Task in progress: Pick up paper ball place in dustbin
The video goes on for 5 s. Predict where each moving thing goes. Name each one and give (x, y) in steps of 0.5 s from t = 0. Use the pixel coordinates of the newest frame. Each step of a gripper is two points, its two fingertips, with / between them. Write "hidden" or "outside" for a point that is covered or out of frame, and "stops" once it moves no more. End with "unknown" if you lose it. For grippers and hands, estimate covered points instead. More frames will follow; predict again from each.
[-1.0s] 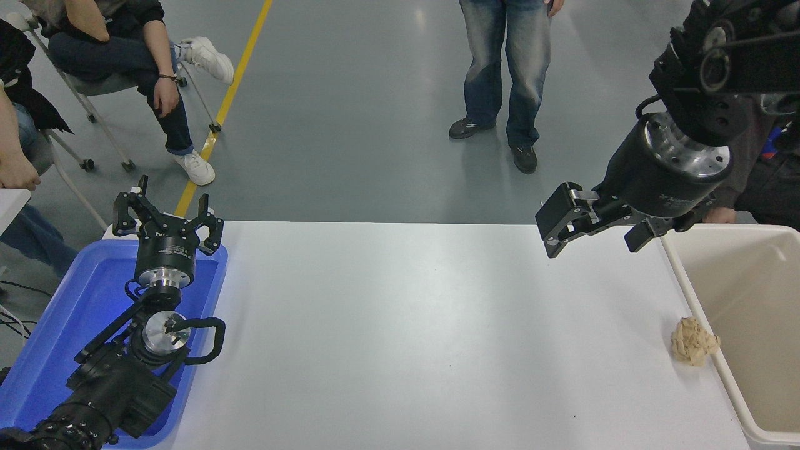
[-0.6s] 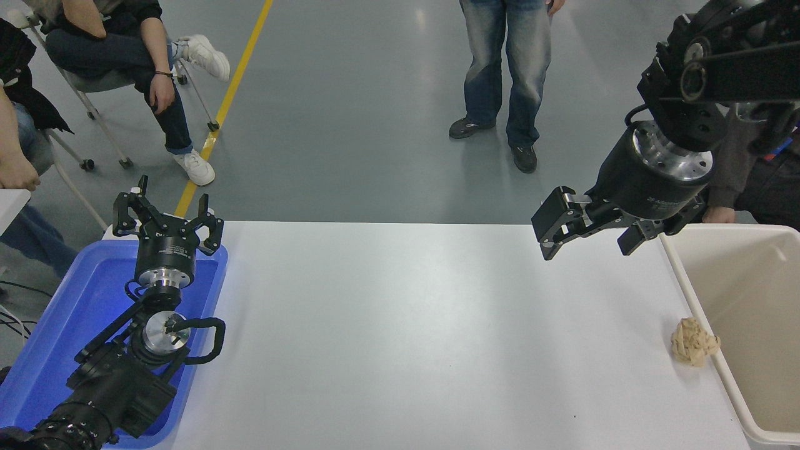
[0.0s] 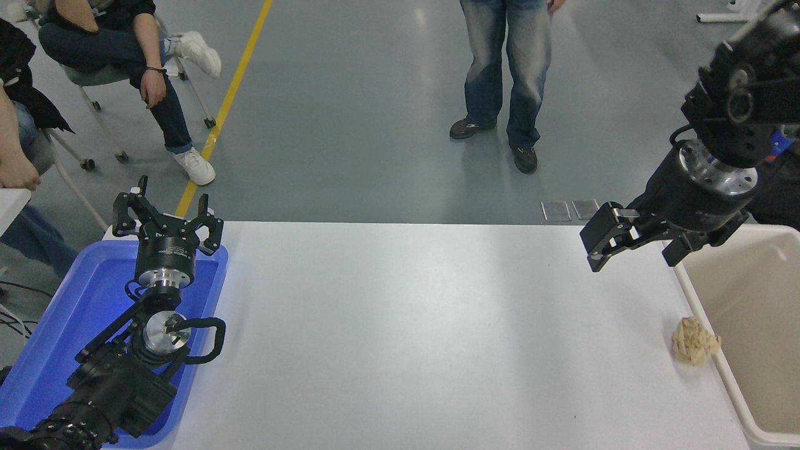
crumpled brown paper ball: (694, 342) (694, 342) (694, 342) (694, 342) (689, 341) (685, 344) (710, 293) (768, 210) (791, 181) hidden (784, 309)
robot's right gripper: (608, 267)/(678, 263) (686, 303)/(749, 304) (693, 325)/(751, 330) (677, 331)/(732, 336) (675, 335)/(705, 338) (688, 342)/(688, 342) (712, 275)/(712, 275) (786, 189)/(786, 189) outside outside outside

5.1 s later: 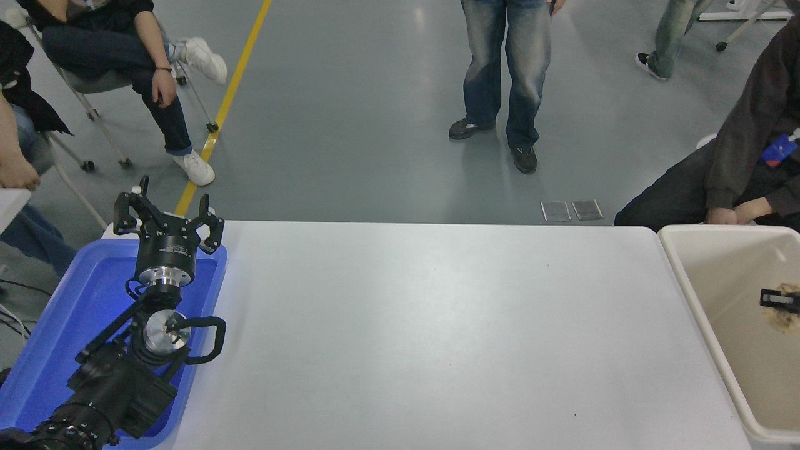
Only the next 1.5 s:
crumpled brown paper ball: (784, 309) (745, 334) (740, 340) hidden
robot's right gripper: (792, 303)/(792, 303) (722, 326)/(777, 339) (720, 323)/(778, 338) (675, 230)/(702, 266)

